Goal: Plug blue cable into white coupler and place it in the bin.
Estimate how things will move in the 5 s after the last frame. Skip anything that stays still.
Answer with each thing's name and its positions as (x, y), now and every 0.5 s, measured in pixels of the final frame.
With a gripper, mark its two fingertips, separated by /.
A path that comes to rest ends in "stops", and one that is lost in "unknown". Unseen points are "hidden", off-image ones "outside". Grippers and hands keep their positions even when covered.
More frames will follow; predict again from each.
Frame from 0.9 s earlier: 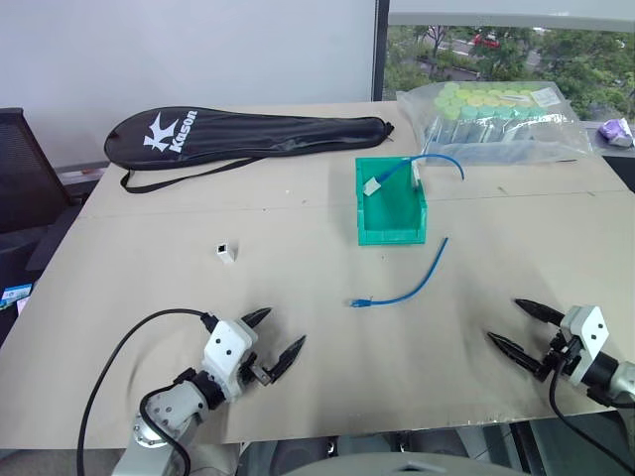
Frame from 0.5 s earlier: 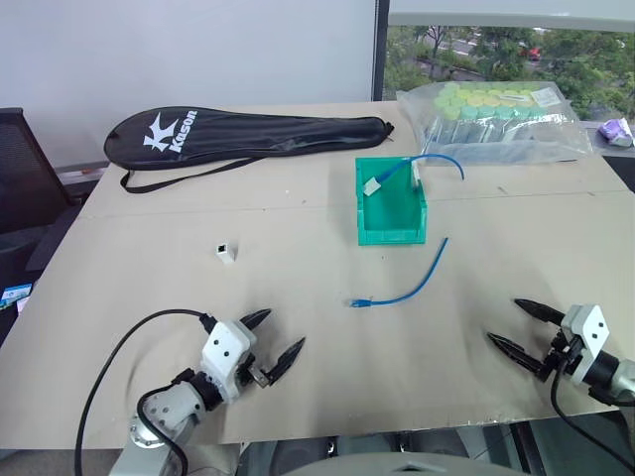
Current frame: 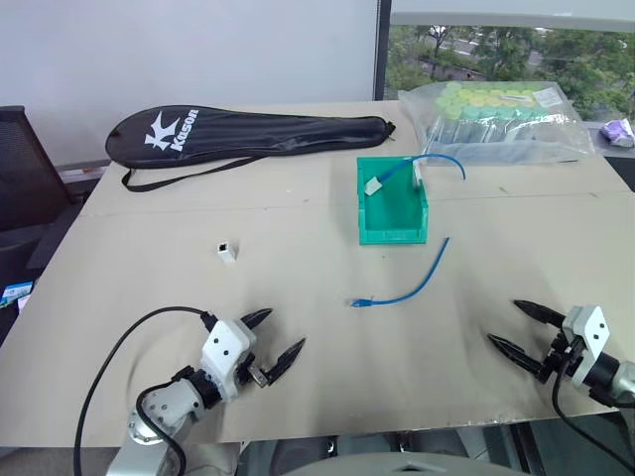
blue network cable: (413, 291) (413, 291) (417, 289) (435, 281) (449, 281) (463, 280) (467, 265) (467, 252) (466, 242) (468, 231) (452, 213)
white coupler: (226, 249) (226, 249) (226, 249) (226, 249) (226, 249) (226, 249) (226, 249) (226, 249) (226, 249) (264, 245) (370, 255)
left gripper: (273, 308)/(306, 338) (339, 292)/(353, 331) (366, 288)/(369, 309) (393, 291)/(397, 299) (401, 294)/(409, 306) (409, 297)/(421, 312) (349, 284)/(367, 297) (272, 262)/(301, 264) (212, 243)/(247, 238) (257, 241)/(273, 241) (365, 250)/(381, 256)
right gripper: (513, 300)/(487, 334) (467, 311)/(449, 353) (457, 304)/(437, 344) (441, 317)/(424, 347) (433, 300)/(422, 317) (425, 283)/(420, 288) (424, 269)/(419, 275) (423, 256)/(418, 262) (423, 247)/(417, 252) (413, 240)/(407, 246) (388, 235)/(381, 242)

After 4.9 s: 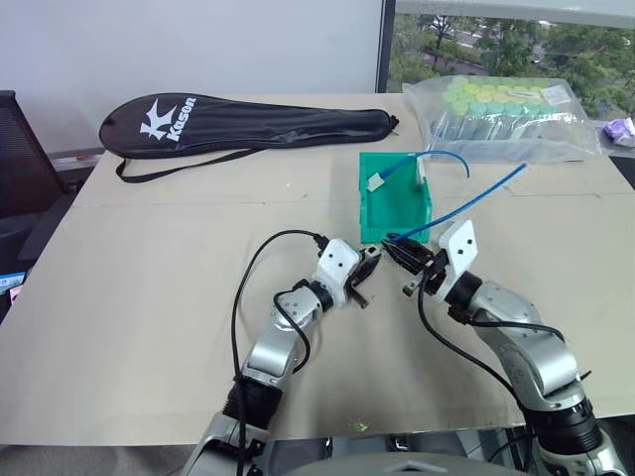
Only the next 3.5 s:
blue network cable: (452, 213) (449, 215) (447, 217) (433, 211) (419, 208) (417, 202) (432, 166) (446, 130)
white coupler: (370, 255) (370, 256) (371, 260) (367, 264) (362, 266) (362, 262) (372, 234) (382, 205)
left gripper: (365, 250)/(381, 255) (367, 250)/(380, 258) (368, 253)/(380, 265) (365, 257)/(376, 269) (360, 259)/(372, 271) (354, 258)/(368, 272) (338, 249)/(356, 269) (323, 240)/(345, 265)
right gripper: (389, 234)/(382, 241) (383, 238)/(376, 245) (380, 243)/(373, 251) (373, 246)/(366, 254) (367, 247)/(360, 255) (366, 243)/(359, 250) (378, 211)/(371, 219) (390, 179)/(382, 188)

